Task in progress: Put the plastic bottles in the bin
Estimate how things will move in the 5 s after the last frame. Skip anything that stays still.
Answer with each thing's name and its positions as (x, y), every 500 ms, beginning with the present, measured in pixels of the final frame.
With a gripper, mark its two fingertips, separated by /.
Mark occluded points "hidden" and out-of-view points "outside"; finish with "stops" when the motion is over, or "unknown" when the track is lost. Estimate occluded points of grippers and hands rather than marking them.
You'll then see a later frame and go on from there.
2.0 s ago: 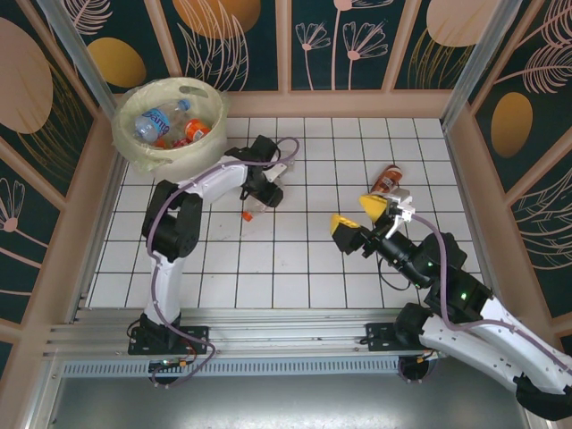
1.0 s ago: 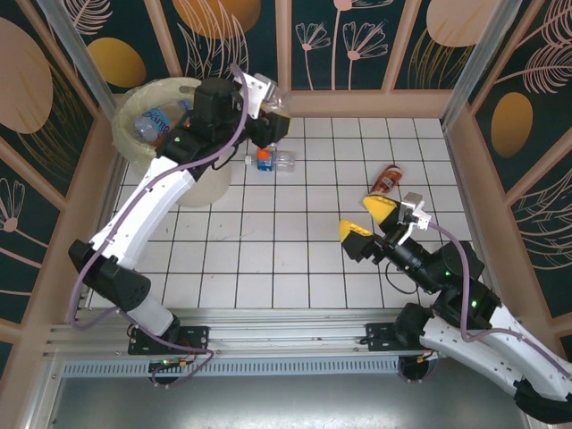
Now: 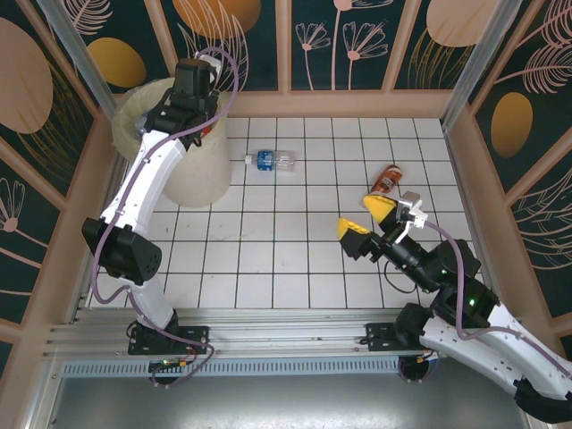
brown coffee bottle: (383, 185) (383, 185) (383, 185) (383, 185) (383, 185) (383, 185) (383, 185) (381, 185) (361, 173) (316, 176) (290, 197)
cream bin with plastic liner: (177, 141) (184, 138) (189, 136) stops
robot's left gripper: (184, 86)/(202, 93) (179, 105)/(202, 113) (178, 102)/(211, 110) (187, 97)/(223, 102) (229, 169)/(249, 178) (244, 195)/(257, 211) (243, 195)/(256, 212) (243, 195)/(255, 212) (246, 201)/(259, 207) (262, 202)/(271, 199) (282, 194)/(284, 195)
robot's right gripper: (339, 219)/(363, 199) (336, 215)/(362, 200) (340, 206)/(368, 198) (358, 197)/(388, 200) (376, 185)/(405, 196) (376, 187)/(398, 197) (367, 190)/(386, 198) (368, 196)/(382, 202) (358, 193)/(368, 196) (313, 197)/(322, 195) (294, 223)/(299, 219)

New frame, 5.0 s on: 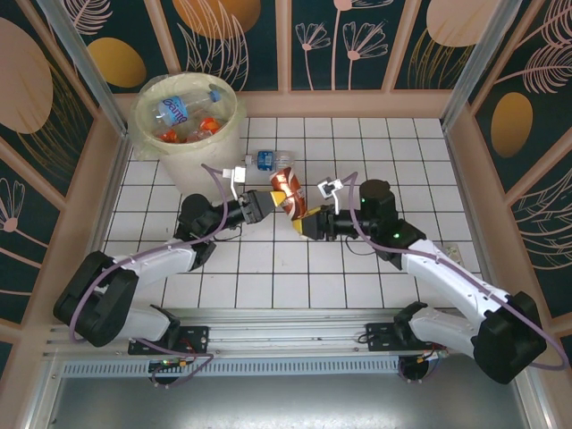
brown coffee bottle: (290, 197) (286, 200) (286, 175) (245, 111) (217, 107) hidden hidden hidden (184, 126) stops
robot's left gripper: (282, 193)/(284, 195) (285, 190)/(285, 192) (283, 167)/(287, 171) (239, 94)/(258, 101) (197, 77)/(219, 85) (189, 95)/(210, 104) (187, 98)/(214, 110) (201, 98)/(231, 106) (243, 137)/(264, 143) (277, 192)/(290, 202) (275, 198)/(287, 210)
robot's right gripper: (294, 223)/(298, 219) (289, 228)/(292, 224) (289, 232)/(300, 219) (308, 222)/(328, 209) (315, 221)/(338, 210) (318, 221)/(342, 210) (318, 222)/(343, 211) (326, 212)/(353, 206) (367, 204)/(398, 214) (416, 212)/(442, 237) (459, 233)/(474, 265)

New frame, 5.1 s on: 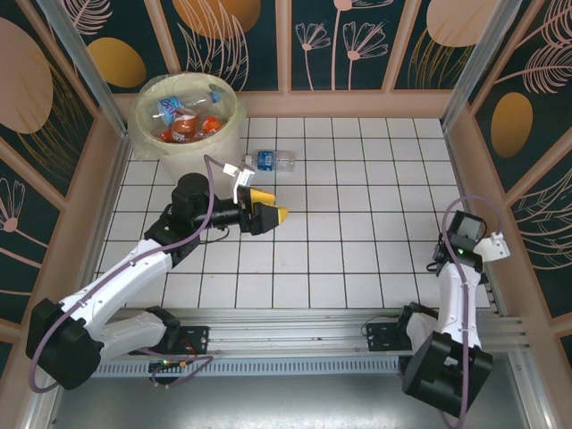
clear bottle with green neck band: hidden hidden hidden (383, 241) (369, 241) (361, 244) (350, 245) (350, 245) (354, 245) stops
robot's left gripper: (275, 198)/(287, 211) (274, 199)/(286, 212) (273, 201)/(285, 213) (271, 204)/(283, 215) (271, 204)/(283, 215) (270, 203)/(282, 214) (270, 204)/(283, 215) (270, 206)/(283, 217) stops
robot's right gripper: (463, 240)/(476, 273) (458, 246)/(468, 278) (421, 226)/(436, 254) (377, 218)/(397, 240) (355, 217)/(383, 228) (343, 224)/(369, 226) (341, 231)/(368, 232) (335, 246)/(362, 249) (341, 261)/(360, 263) (343, 264)/(359, 266) (341, 253)/(353, 254)

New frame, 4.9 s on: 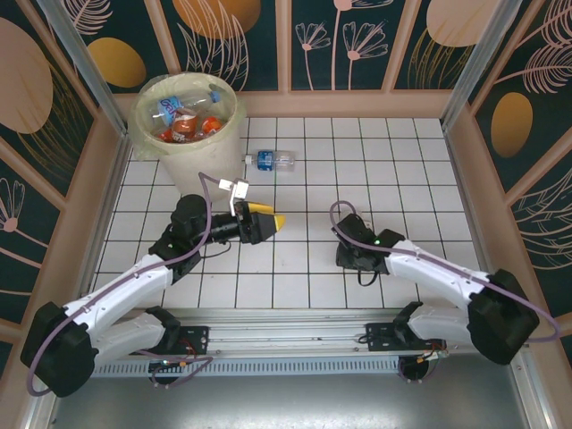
clear bottle with green neck band: (359, 244) (334, 228) (309, 212) (283, 196) (282, 196) (276, 169) (259, 120) (208, 80) (206, 100) (205, 102) (208, 106)
robot's left gripper: (273, 210)/(284, 218) (280, 203)/(287, 207) (280, 190)/(277, 199) (280, 182)/(272, 193) (280, 184)/(276, 191) (275, 166)/(278, 174) (248, 105)/(265, 113) (193, 68)/(216, 73) (199, 85)/(219, 91) stops
robot's right gripper: (344, 257)/(356, 258) (311, 231)/(320, 229) (294, 228)/(297, 223) (291, 231)/(292, 226) (289, 232)/(290, 228) (296, 238)/(301, 222) (314, 215)/(331, 194) (309, 213)/(329, 193) (310, 211)/(330, 192) (307, 209)/(328, 192) (304, 209)/(325, 193)

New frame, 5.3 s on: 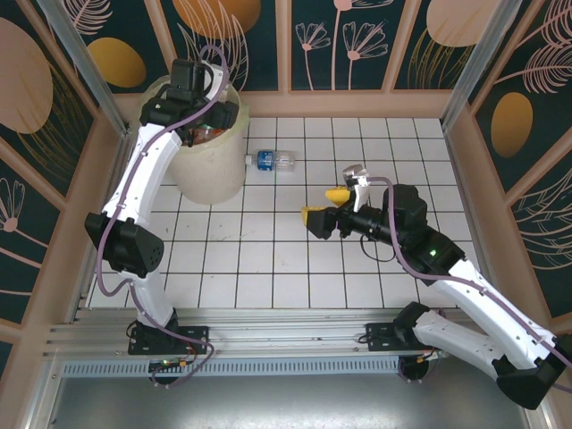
robot's left gripper: (204, 102)/(229, 110) (203, 102)/(232, 108) (213, 123)/(241, 129) (219, 187)/(242, 195) (224, 208)/(244, 217) (225, 209)/(246, 219) stops
robot's right gripper: (304, 210)/(325, 194) (305, 207)/(328, 195) (303, 200)/(328, 188) (289, 180)/(312, 166) (284, 166)/(305, 151) (279, 165)/(297, 149) (272, 173)/(287, 156) (274, 179)/(288, 164) (269, 168)/(282, 154) (270, 176)/(282, 164) (274, 181)/(286, 171)

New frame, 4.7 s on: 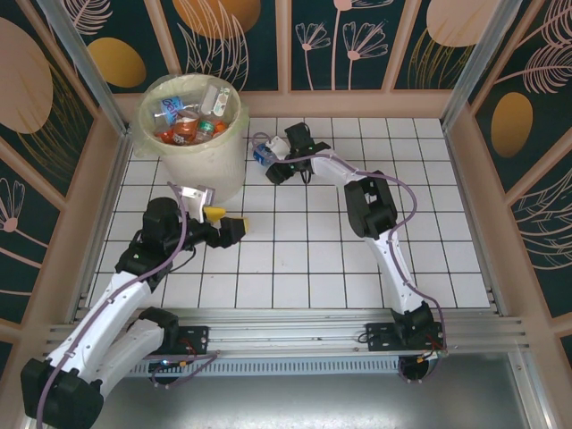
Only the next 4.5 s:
small water bottle with blue label and white cap: (268, 160) (287, 164) (298, 165) (280, 187) (275, 186) (273, 166) hidden hidden hidden (223, 116)
robot's left gripper: (226, 211)/(247, 220) (235, 211)/(253, 213) (256, 205)/(267, 200) (267, 187)/(274, 183) (268, 186)/(271, 182) (250, 134)/(262, 135) (199, 96)/(224, 101) (180, 91)/(203, 100) (190, 95)/(219, 108) (188, 82)/(219, 91)
robot's right gripper: (270, 175)/(281, 164) (286, 181)/(299, 173) (292, 187)/(304, 182) (277, 215)/(285, 207) (274, 219)/(282, 209) (285, 213)/(298, 196) (296, 213)/(312, 196) (298, 215)/(315, 198) (300, 215)/(318, 198) (301, 212)/(319, 196)

